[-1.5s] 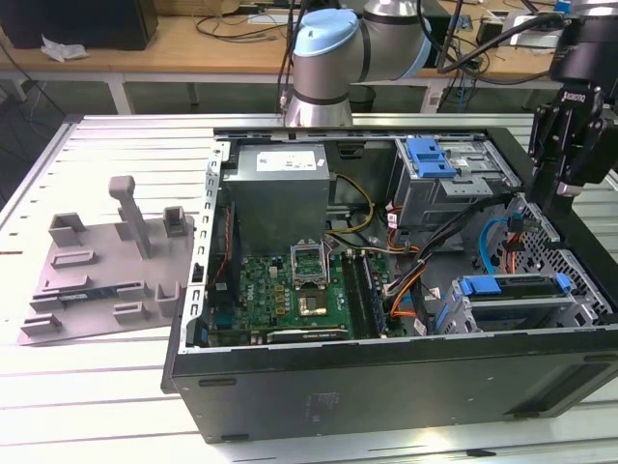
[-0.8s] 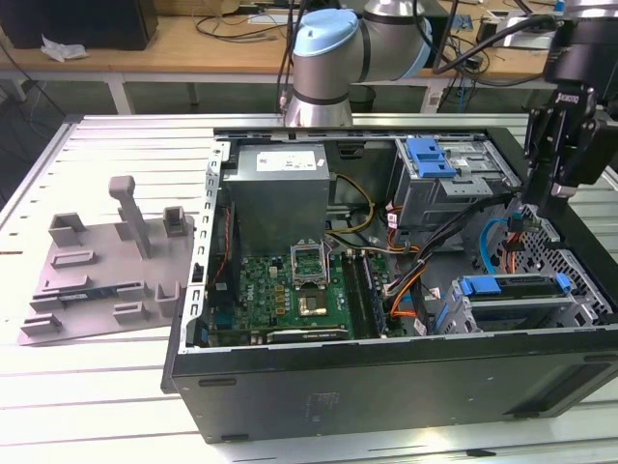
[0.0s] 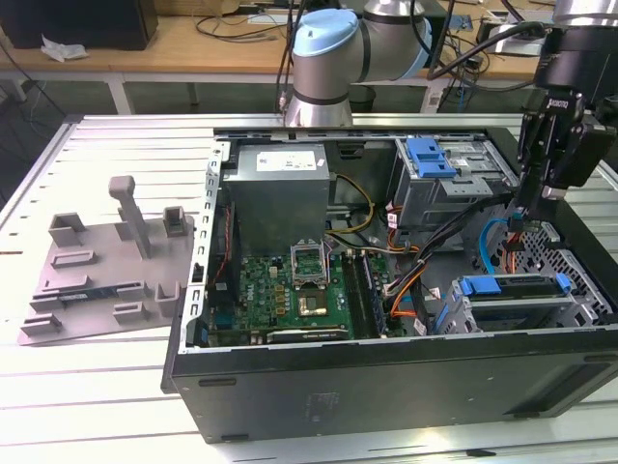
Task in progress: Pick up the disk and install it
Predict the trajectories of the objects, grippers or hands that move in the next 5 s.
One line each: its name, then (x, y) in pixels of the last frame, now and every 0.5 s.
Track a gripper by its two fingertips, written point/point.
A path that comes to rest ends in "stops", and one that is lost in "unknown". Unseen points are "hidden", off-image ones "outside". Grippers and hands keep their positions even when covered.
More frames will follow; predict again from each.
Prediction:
gripper: (525, 206)/(540, 218) (526, 210)/(534, 218) (526, 213)/(534, 221) (523, 215)/(532, 223) (524, 218)/(533, 225) (524, 217)/(533, 224) (523, 218)/(532, 224) (523, 219)/(532, 226) (523, 219)/(532, 225) (522, 218)/(531, 224) (525, 221)/(527, 222)

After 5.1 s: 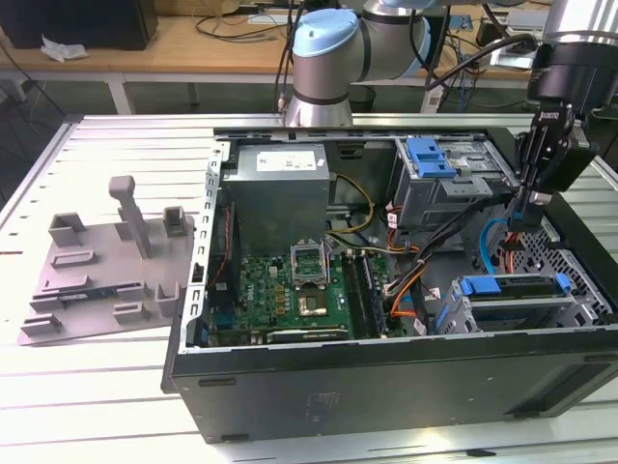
black power connector with colored wires: (525, 225) (525, 225) (526, 227) (528, 230) (530, 234) (533, 238) (534, 238) (535, 238) (535, 239) (535, 242) (536, 247)
gripper: (525, 221)/(527, 222) (525, 222)/(527, 223) (527, 217)/(529, 219) (527, 226)/(529, 228) (530, 234)/(532, 236) (533, 234)/(535, 236) (535, 233)/(537, 236) (535, 233)/(538, 235) (535, 233)/(537, 236) (535, 236)/(537, 240) (537, 243)/(539, 247)

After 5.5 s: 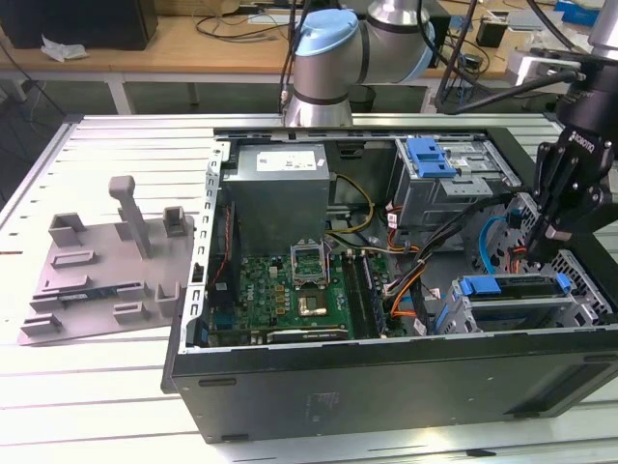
gripper: (538, 248)/(540, 252) (539, 249)/(542, 253) (540, 252)/(544, 256) (541, 253)/(544, 258) (540, 252)/(543, 257) (540, 252)/(543, 257) (541, 254)/(544, 259) (541, 255)/(544, 260) (543, 259)/(546, 264) stops

